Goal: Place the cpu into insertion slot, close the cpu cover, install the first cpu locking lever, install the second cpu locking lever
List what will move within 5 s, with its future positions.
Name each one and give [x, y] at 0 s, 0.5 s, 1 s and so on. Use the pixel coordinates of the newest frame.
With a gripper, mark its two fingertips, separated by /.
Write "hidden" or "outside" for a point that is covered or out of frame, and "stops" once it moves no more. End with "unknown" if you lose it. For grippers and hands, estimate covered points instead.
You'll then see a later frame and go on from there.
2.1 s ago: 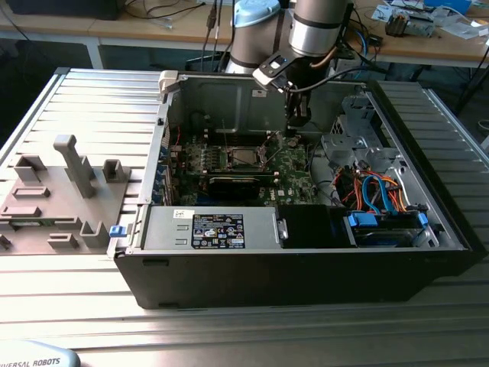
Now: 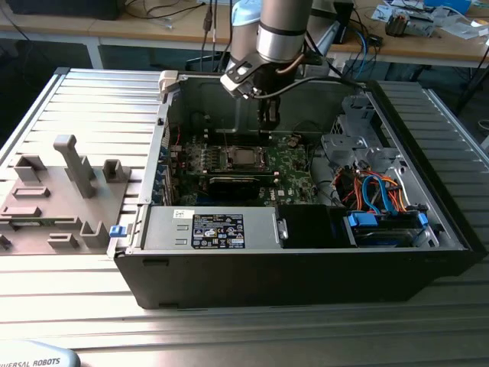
gripper: [263, 138]/[263, 138] [251, 139]/[251, 139] [241, 143]/[241, 142] [238, 147]/[238, 147] [238, 150]/[238, 150] [238, 154]/[238, 154] [238, 155]/[238, 155] [244, 155]/[244, 155] [250, 150]/[250, 150] [251, 140]/[251, 140] [251, 140]/[251, 140]

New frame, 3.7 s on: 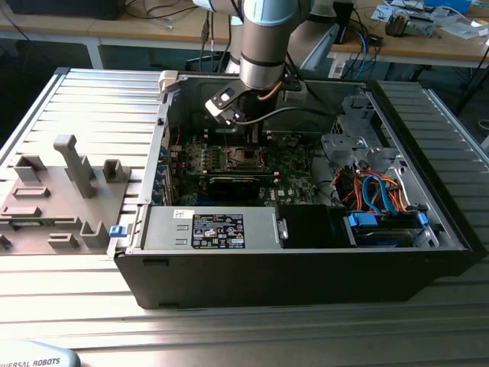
gripper: [248, 155]/[248, 155] [251, 145]/[251, 145] [251, 140]/[251, 140] stops

